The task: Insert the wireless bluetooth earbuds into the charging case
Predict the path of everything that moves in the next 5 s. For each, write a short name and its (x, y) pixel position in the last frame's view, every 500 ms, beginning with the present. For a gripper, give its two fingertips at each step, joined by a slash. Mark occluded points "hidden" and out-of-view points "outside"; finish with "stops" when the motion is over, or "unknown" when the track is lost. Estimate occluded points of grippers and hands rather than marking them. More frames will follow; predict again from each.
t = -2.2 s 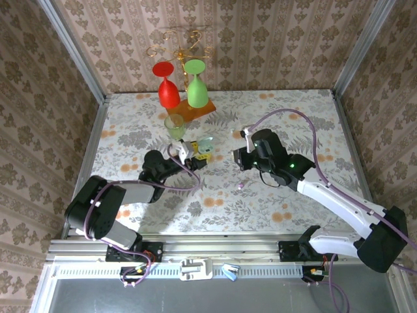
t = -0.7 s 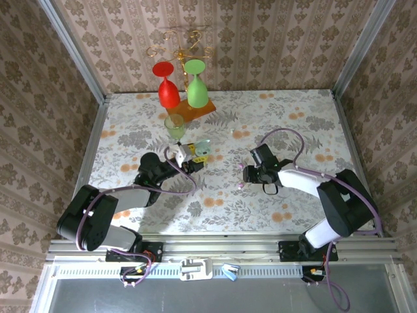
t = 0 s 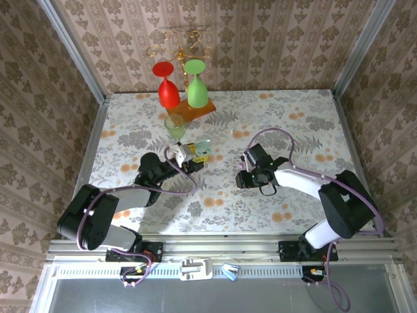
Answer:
robot's right gripper: (239, 182)/(247, 181) (237, 186)/(247, 187) (243, 187)/(253, 188) (246, 181)/(255, 183) (242, 172)/(251, 173) (244, 174)/(253, 175) (243, 176)/(250, 177) (244, 175)/(251, 175) (244, 175)/(250, 174) (245, 179)/(249, 178) (245, 180)/(249, 179)

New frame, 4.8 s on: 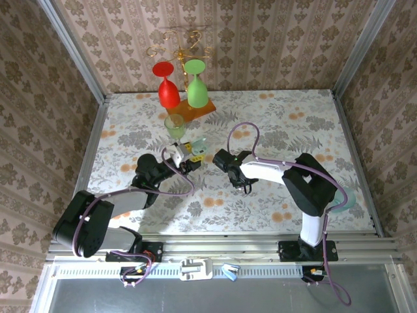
first mint green earbud: hidden hidden hidden (208, 149) (201, 150) hidden (203, 149) (201, 148) (198, 149) stops
robot's right gripper: (245, 179)/(249, 178) (246, 179)/(248, 178) (237, 158)/(240, 158) (208, 147)/(209, 147) (201, 149)/(203, 149) (199, 149)/(203, 148) (203, 148)/(208, 148) (211, 141)/(218, 139) (242, 145)/(252, 146) (228, 130)/(242, 131) (230, 128)/(240, 128)

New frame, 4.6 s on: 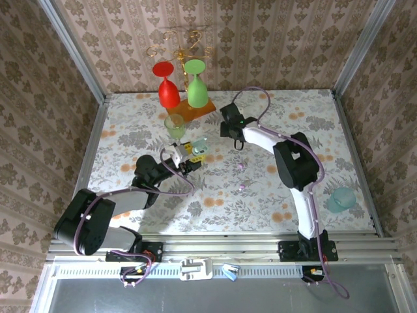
mint green charging case: (199, 147) (199, 147) (199, 147) (199, 147) (195, 147) (190, 146) (183, 145) (180, 145) (181, 145) stops
first mint green earbud: (197, 149) (197, 150) (197, 150) (196, 150) (193, 150) (188, 149) (181, 148) stops
robot's left gripper: (200, 146)/(205, 154) (200, 147)/(204, 154) (200, 147)/(204, 154) (200, 147)/(205, 155) (200, 147)/(204, 155) (189, 148)/(195, 154) (180, 144)/(187, 150) (180, 143)/(187, 149) (179, 143)/(186, 149) (183, 144)/(190, 150) (184, 144)/(190, 150)
robot's right gripper: (227, 129)/(241, 130) (230, 127)/(240, 127) (231, 128)/(236, 128) (239, 141)/(243, 141) (236, 169)/(241, 167) (224, 182)/(229, 179) (199, 172)/(206, 171) (192, 172)/(197, 171) (196, 173)/(199, 172) (227, 185)/(230, 185) (218, 189)/(225, 188)

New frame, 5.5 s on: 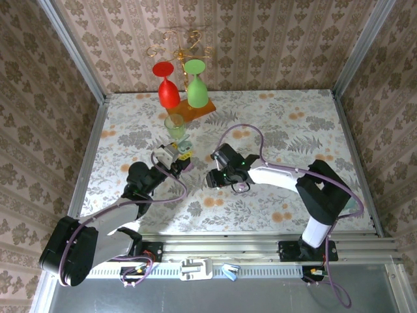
robot's right gripper: (210, 182)/(218, 180) (208, 181)/(216, 178) (214, 191)/(222, 190) (212, 188)/(220, 185) (210, 189)/(218, 187) (212, 192)/(217, 190) (217, 189)/(221, 189) (227, 188)/(232, 188) (228, 184)/(236, 184) (226, 186)/(232, 186) (227, 187)/(232, 187)

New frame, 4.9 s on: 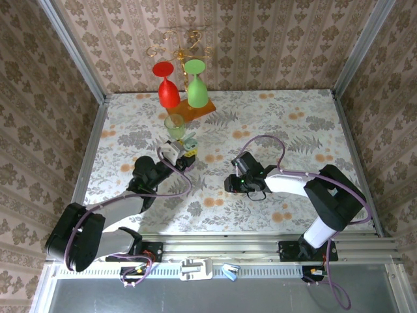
mint green charging case: (190, 142) (190, 142) (190, 142) (195, 144) (204, 149) stops
first mint green earbud: (188, 145) (188, 145) (189, 145) (193, 147) (201, 151) stops
robot's left gripper: (190, 142)/(196, 148) (190, 142)/(196, 148) (190, 142)/(196, 148) (196, 145)/(202, 151) (204, 148)/(209, 154) (208, 152)/(212, 159) stops
robot's right gripper: (226, 187)/(232, 187) (227, 188)/(231, 188) (228, 190)/(230, 190) (232, 177)/(235, 177) (223, 153)/(226, 152) (216, 148)/(219, 146) (215, 148)/(218, 147) (213, 150)/(216, 148) (213, 152)/(216, 149) (212, 153)/(216, 150) (209, 152)/(216, 147)

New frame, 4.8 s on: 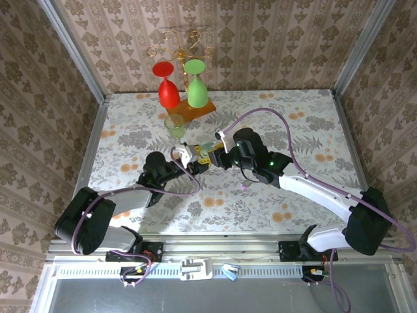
mint green charging case: (207, 150) (207, 151) (208, 151) (208, 149) (208, 144) (208, 144) (214, 143) (228, 138) (240, 134) stops
robot's left gripper: (208, 150)/(212, 157) (209, 150)/(213, 157) (210, 150)/(214, 158) (209, 147)/(214, 154) (211, 142)/(215, 150) (210, 140)/(215, 149) (205, 136)/(218, 158) (197, 142)/(212, 161) (181, 142)/(199, 154) (161, 148)/(182, 151) (174, 158)/(187, 154)
robot's right gripper: (209, 152)/(215, 148) (210, 146)/(223, 137) (211, 139)/(225, 135) (219, 143)/(226, 147) (214, 141)/(214, 146) (214, 140)/(214, 143) (218, 139)/(219, 142) (239, 130)/(241, 133) (243, 128)/(247, 133) (252, 127)/(264, 135) (246, 137)/(261, 141)

